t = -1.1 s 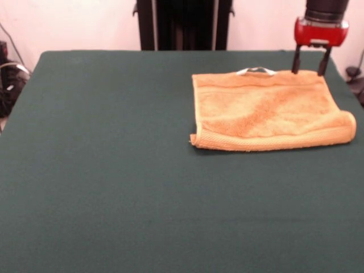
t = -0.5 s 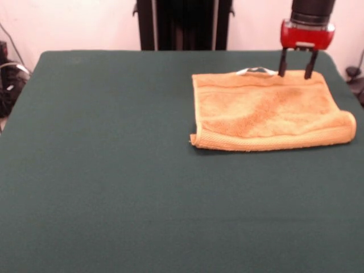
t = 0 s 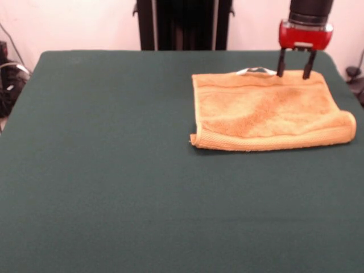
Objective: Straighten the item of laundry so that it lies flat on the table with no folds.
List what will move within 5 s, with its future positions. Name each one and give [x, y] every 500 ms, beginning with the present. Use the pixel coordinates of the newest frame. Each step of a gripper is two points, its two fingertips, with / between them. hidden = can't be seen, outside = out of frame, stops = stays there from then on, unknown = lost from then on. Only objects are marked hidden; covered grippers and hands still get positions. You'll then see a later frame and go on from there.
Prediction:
gripper: [304, 78]/[285, 76] [304, 77]/[285, 76] [305, 76]/[286, 74] [305, 72]/[286, 71] [307, 67]/[289, 66] [311, 57]/[294, 56] [301, 51]/[284, 49] [292, 43]/[275, 40] [296, 40]/[279, 38] stops

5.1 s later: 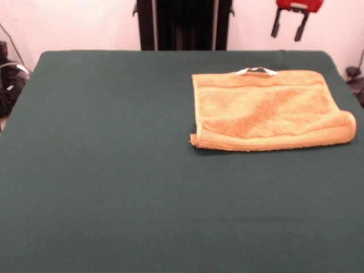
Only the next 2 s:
gripper: [296, 40]/[279, 37] [295, 41]/[277, 38] [289, 40]/[272, 37] [284, 35]/[266, 31] [256, 37]/[237, 34]

